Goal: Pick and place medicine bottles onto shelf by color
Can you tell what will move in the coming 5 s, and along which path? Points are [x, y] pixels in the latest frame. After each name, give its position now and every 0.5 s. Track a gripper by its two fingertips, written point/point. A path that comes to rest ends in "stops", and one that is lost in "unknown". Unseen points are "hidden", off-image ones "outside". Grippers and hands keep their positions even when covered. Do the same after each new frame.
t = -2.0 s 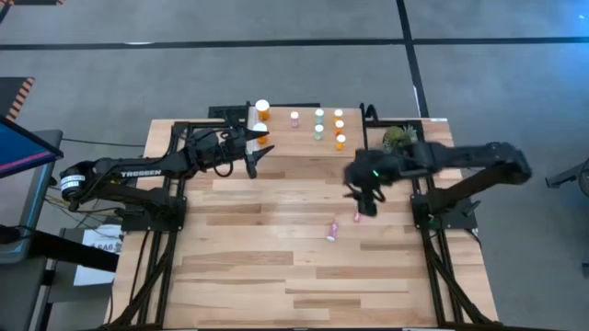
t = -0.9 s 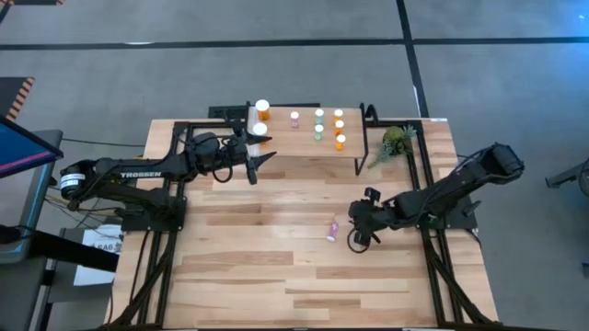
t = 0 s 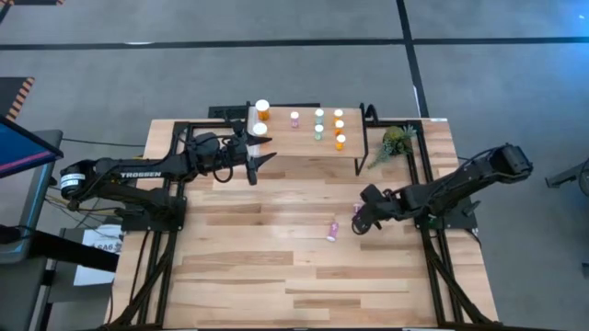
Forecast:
pink medicine bottle: [357, 211] [355, 212] [354, 212] [351, 208] [341, 196] [331, 184] [325, 177] [324, 178] [323, 178] [323, 178] hidden
robot's left gripper: [273, 139]/[276, 152] [272, 139]/[276, 152] [272, 140]/[276, 152] [274, 142]/[277, 155] [278, 155]/[278, 168] [286, 159]/[286, 173] [313, 157]/[311, 175] [323, 169]/[319, 186] [323, 172]/[320, 182] [322, 174]/[320, 180] [318, 168]/[316, 175]
robot's right gripper: [356, 213]/[363, 208] [351, 218]/[358, 213] [357, 221]/[363, 215] [358, 221]/[361, 216] [334, 207]/[336, 201] [324, 185]/[326, 178] [321, 182]/[324, 175] stops

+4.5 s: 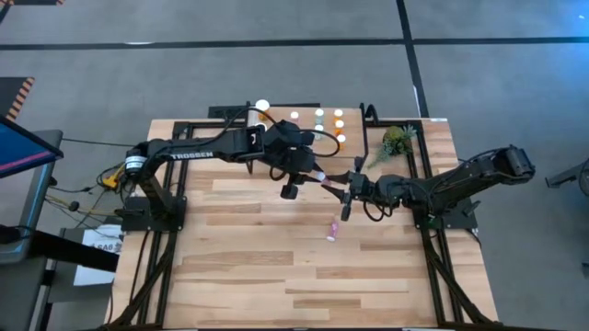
pink medicine bottle: [323, 178] hidden hidden [293, 131] [292, 133] [294, 134] [296, 136] [297, 137] stops
robot's left gripper: [322, 174]/[320, 180] [318, 168]/[316, 175] [304, 143]/[304, 149] [293, 125]/[294, 130] [292, 131]/[292, 137] [292, 128]/[293, 134] [291, 128]/[293, 136] [290, 130]/[291, 140] [288, 132]/[289, 143] stops

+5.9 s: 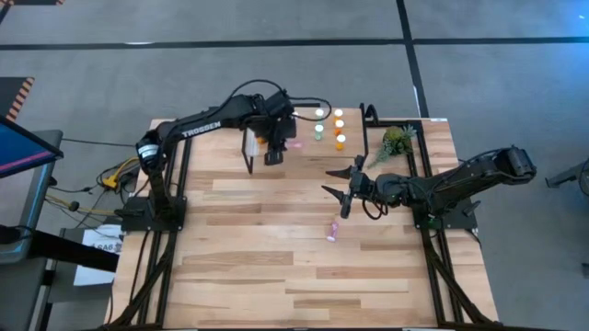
pink medicine bottle: [293, 144] [299, 173] [304, 190] [304, 190] [304, 190] [304, 190] [304, 194] [312, 195] stops
robot's left gripper: [286, 143]/[286, 148] [291, 172]/[289, 179] [296, 184]/[293, 191] [296, 184]/[293, 191] [297, 184]/[294, 191] [296, 184]/[294, 191] [292, 174]/[288, 185] [286, 179]/[278, 192] [299, 176]/[295, 190] [309, 184]/[304, 198] [309, 180]/[306, 194]
robot's right gripper: [321, 185]/[326, 172] [321, 188]/[324, 174] [317, 198]/[319, 182] [305, 202]/[308, 181] [306, 199]/[308, 185] [307, 195]/[308, 189] [306, 199]/[307, 192] [315, 205]/[314, 196] [317, 200]/[317, 192] stops

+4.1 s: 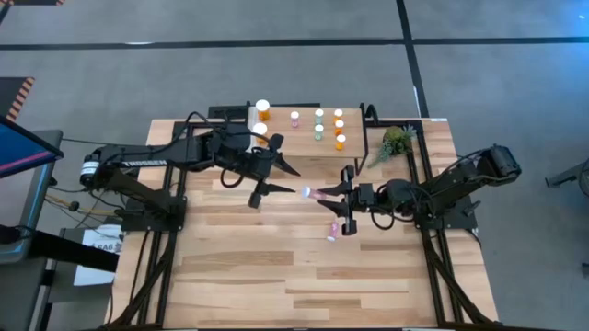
pink medicine bottle: [314, 193] [313, 192] [312, 192] [312, 191] [312, 191] [312, 191] [302, 167] [293, 143] [286, 130] [294, 131] [291, 129]
robot's left gripper: [300, 176]/[295, 190] [309, 182]/[305, 196] [309, 180]/[306, 194] [309, 180]/[306, 193] [308, 184]/[306, 191] [307, 184]/[306, 191] [303, 173]/[303, 181] [291, 143]/[292, 150] [283, 126]/[285, 132] [292, 128]/[294, 135] [288, 128]/[290, 134]
robot's right gripper: [317, 200]/[317, 192] [315, 198]/[315, 190] [315, 198]/[315, 191] [315, 198]/[315, 191] [315, 198]/[315, 191] [315, 199]/[315, 191] [311, 196]/[312, 182] [317, 189]/[319, 174] stops

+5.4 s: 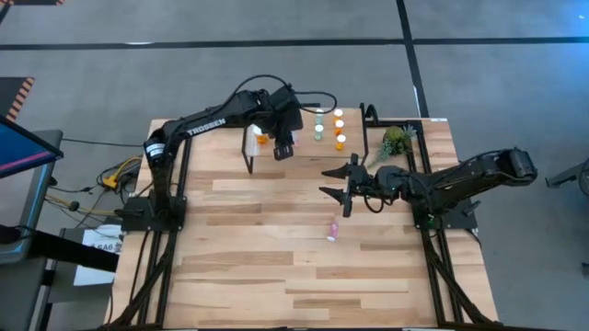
pink medicine bottle: [293, 137] [292, 129] [293, 126] [295, 125] [295, 128] [295, 128] [295, 127] [295, 127] [295, 127] [297, 131] [298, 132]
robot's left gripper: [292, 136]/[293, 142] [289, 128]/[290, 133] [291, 126]/[292, 132] [292, 124]/[293, 130] [291, 129]/[292, 136] [292, 129]/[293, 135] [290, 129]/[291, 135] [291, 128]/[292, 134] [292, 128]/[293, 134] [291, 131]/[292, 137] [281, 127]/[283, 135]

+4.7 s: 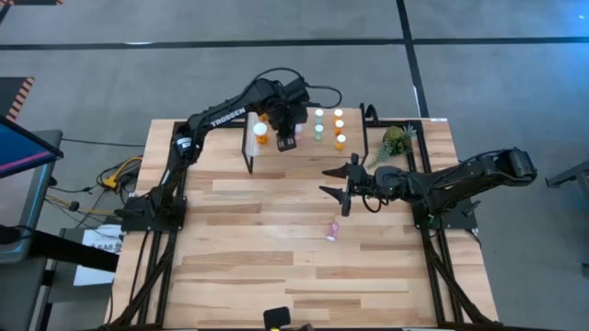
pink medicine bottle: [333, 232] [333, 232] [333, 232] [333, 232] [333, 232] [333, 232] [332, 232] [332, 231] [331, 230] [328, 224] [318, 212]
robot's left gripper: [289, 131]/[290, 137] [282, 125]/[284, 134] [295, 136]/[295, 147] [294, 163]/[294, 173] [291, 177]/[291, 189] stops
robot's right gripper: [319, 186]/[322, 172] [319, 187]/[322, 173] [328, 196]/[330, 181] [336, 209]/[337, 193] [342, 225]/[340, 209] [343, 234]/[337, 221] [339, 232]/[332, 220] [336, 230]/[330, 221] [336, 227]/[332, 221] [334, 224]/[332, 218] [322, 216]/[321, 209]

